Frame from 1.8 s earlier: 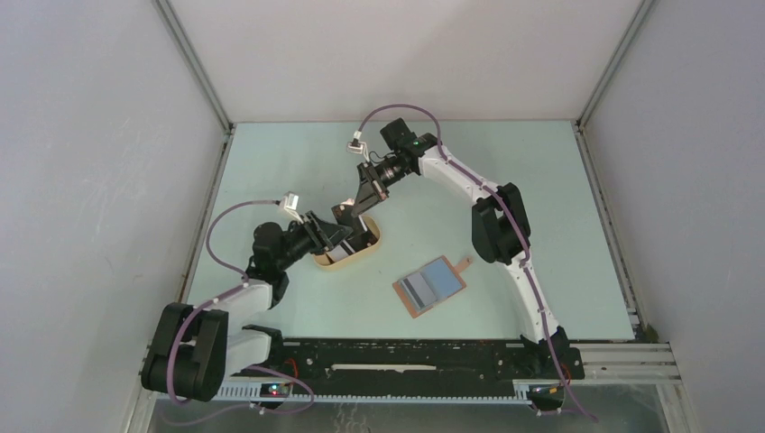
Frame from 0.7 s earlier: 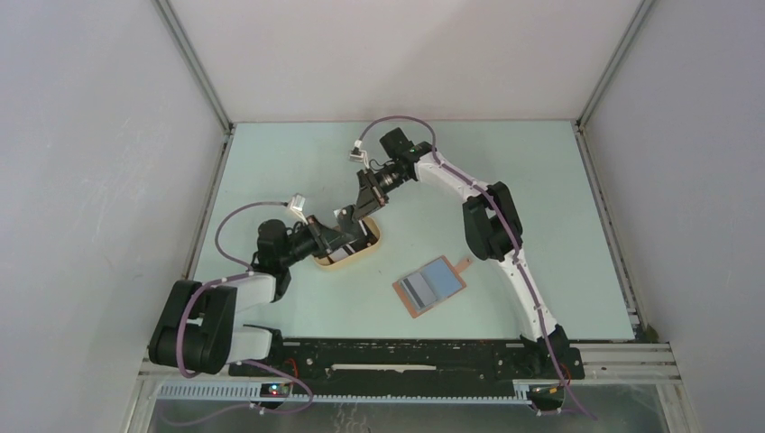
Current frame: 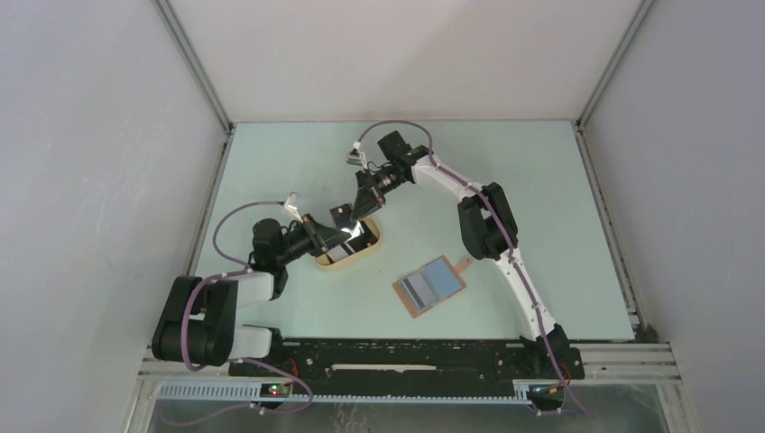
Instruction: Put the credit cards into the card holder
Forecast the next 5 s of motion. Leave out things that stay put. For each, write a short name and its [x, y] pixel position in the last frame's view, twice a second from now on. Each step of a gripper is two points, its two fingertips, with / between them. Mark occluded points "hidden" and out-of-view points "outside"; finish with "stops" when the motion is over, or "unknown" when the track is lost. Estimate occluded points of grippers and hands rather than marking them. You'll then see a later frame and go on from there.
black credit card: [342, 218] [341, 222] [341, 221] [343, 219] [344, 218] [344, 216] [344, 216] [343, 217] [346, 230] [349, 244] [347, 246]
white card with black stripe: [341, 250] [341, 250] [341, 250] [341, 250] [341, 250] [341, 250] [341, 250] [341, 250] [341, 236] [343, 219] [348, 214]

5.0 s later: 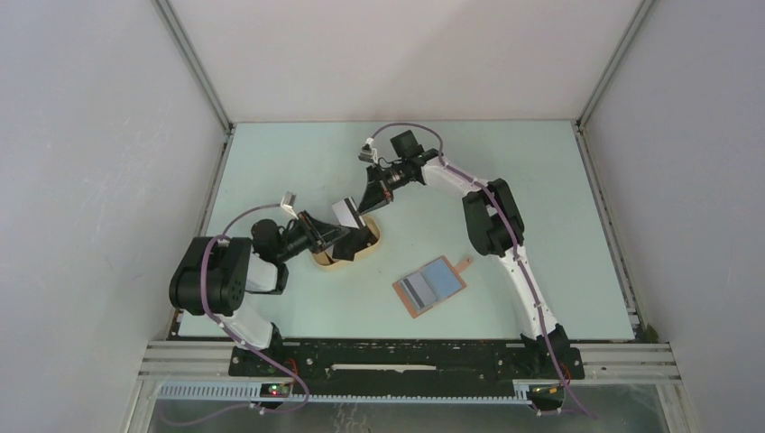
black credit card: [347, 246] [345, 248] [344, 250] [344, 255] [341, 249] [342, 253] [369, 259] [402, 260] [416, 249] [420, 252] [434, 249]
white card with black stripe: [348, 214] [349, 214] [349, 214] [360, 205] [360, 218] [345, 239] [341, 244] [341, 244] [341, 244] [341, 244] hidden
robot's left gripper: [348, 229]/[348, 229] [348, 230]/[348, 230] [347, 231]/[347, 231] [348, 238]/[348, 238] [344, 230]/[344, 230] [340, 231]/[340, 231] [367, 247]/[367, 247] [406, 243]/[406, 243] [420, 233]/[420, 233] [422, 233]/[424, 235] [377, 231]/[392, 243]
robot's right gripper: [359, 212]/[359, 212] [362, 212]/[362, 212] [361, 212]/[361, 212] [369, 204]/[369, 204] [369, 214]/[369, 214] [362, 231]/[367, 228] [428, 239]/[430, 216] [435, 277]/[433, 252] [428, 257]/[427, 246] [425, 255]/[425, 255] [440, 254]/[440, 254]

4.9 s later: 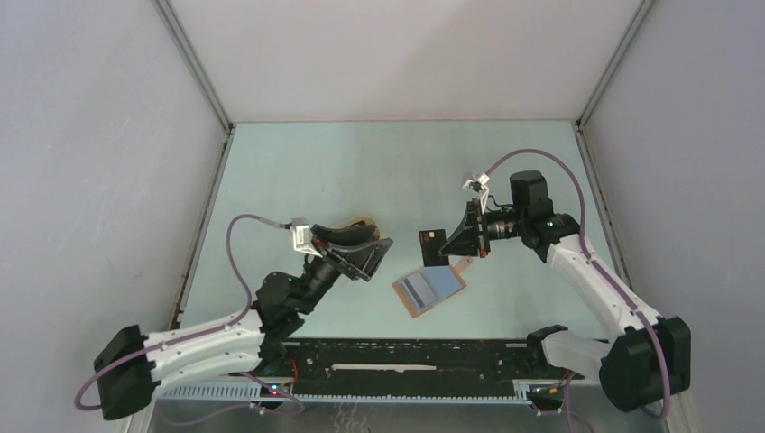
black credit card: [434, 248] [438, 262] [440, 271] [439, 274] [438, 276] [436, 277] [435, 276] [434, 277] [434, 280] stops
robot's left gripper: [377, 227]/[392, 239] [402, 271]/[405, 271] [418, 286]/[418, 286] [417, 289]/[417, 289] [415, 291]/[415, 291] stops
robot's right gripper: [439, 251]/[439, 251] [445, 275]/[445, 275] [445, 274]/[445, 274] [444, 275]/[444, 275] [442, 278]/[442, 278] [440, 278]/[440, 278] [439, 276]/[439, 276] [439, 278]/[439, 278] [438, 283]/[438, 283] stops

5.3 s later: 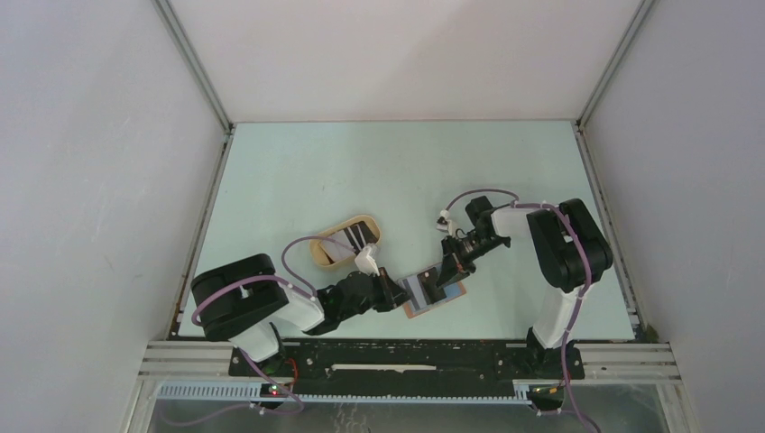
black credit card: [432, 285] [428, 288] [424, 291] [422, 291] [421, 292] [421, 292] [419, 294] [415, 296] stops
robot's left gripper: [412, 294]/[412, 294] [412, 295]/[412, 295] [412, 295]/[412, 295] [410, 296]/[410, 296] [398, 305]/[398, 305] [395, 306]/[399, 305] [399, 305]/[401, 304] [401, 304]/[402, 304] [401, 303]/[403, 303] [402, 303]/[403, 303] [389, 300]/[395, 300]
robot's right gripper: [436, 287]/[436, 287] [432, 290]/[432, 290] [429, 291]/[429, 291] [426, 292]/[426, 292] [425, 293]/[425, 293] [425, 293]/[425, 293] [424, 294]/[424, 294] [421, 297]/[421, 297] [418, 298]/[424, 297] [413, 305]/[424, 298] [418, 309]/[427, 289]

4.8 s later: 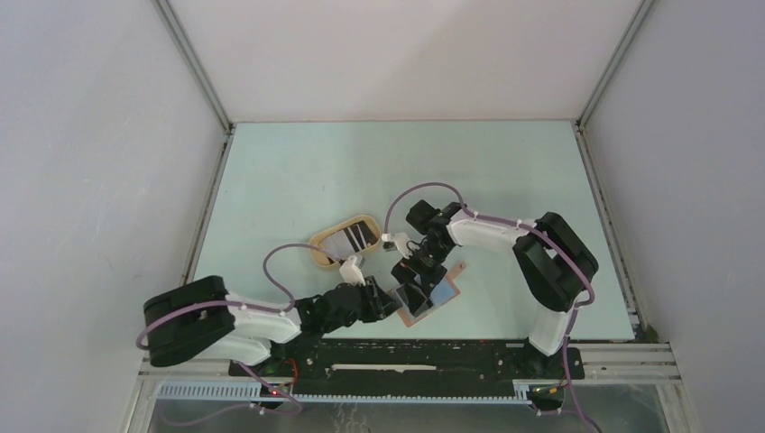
robot's left gripper: [394, 304]/[400, 303] [379, 289]/[386, 289] [381, 304]/[389, 304] [398, 303]/[405, 303] [402, 303]/[407, 303] [400, 299]/[405, 298] [370, 283]/[389, 286] [376, 290]/[396, 294] [384, 295]/[402, 299] [382, 291]/[400, 296] [373, 254]/[396, 266]
robot's right gripper: [413, 312]/[424, 295] [431, 289]/[436, 265] [419, 296]/[427, 286] [413, 299]/[424, 293] [413, 301]/[422, 296] [424, 287]/[430, 275] [449, 257]/[457, 237] [455, 258]/[464, 255] [453, 258]/[459, 256] [456, 256]/[456, 256] [459, 239]/[468, 231]

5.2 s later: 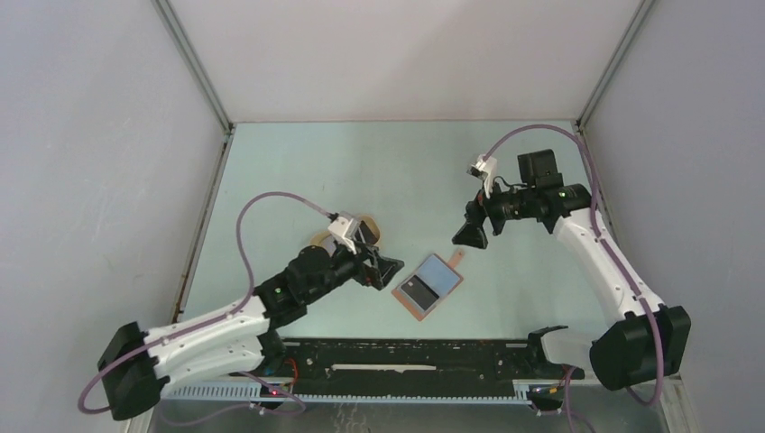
robot's left gripper: [380, 249]/[402, 262] [398, 283]/[412, 286] [414, 285]/[420, 286] [413, 277]/[420, 279] [396, 276]/[412, 280] [383, 275]/[396, 278] [366, 271]/[378, 272] [369, 275]/[381, 276] [374, 276]/[385, 278] [378, 281]/[390, 283] [385, 275]/[396, 278]
robot's right gripper: [452, 240]/[463, 219] [458, 263]/[469, 260] [457, 257]/[466, 258] [457, 255]/[457, 255] [455, 242]/[455, 242] [430, 263]/[430, 263] [413, 302]/[413, 302] [416, 311]/[416, 300] [442, 249]/[443, 245] [435, 268]/[435, 268] [424, 289]/[426, 287]

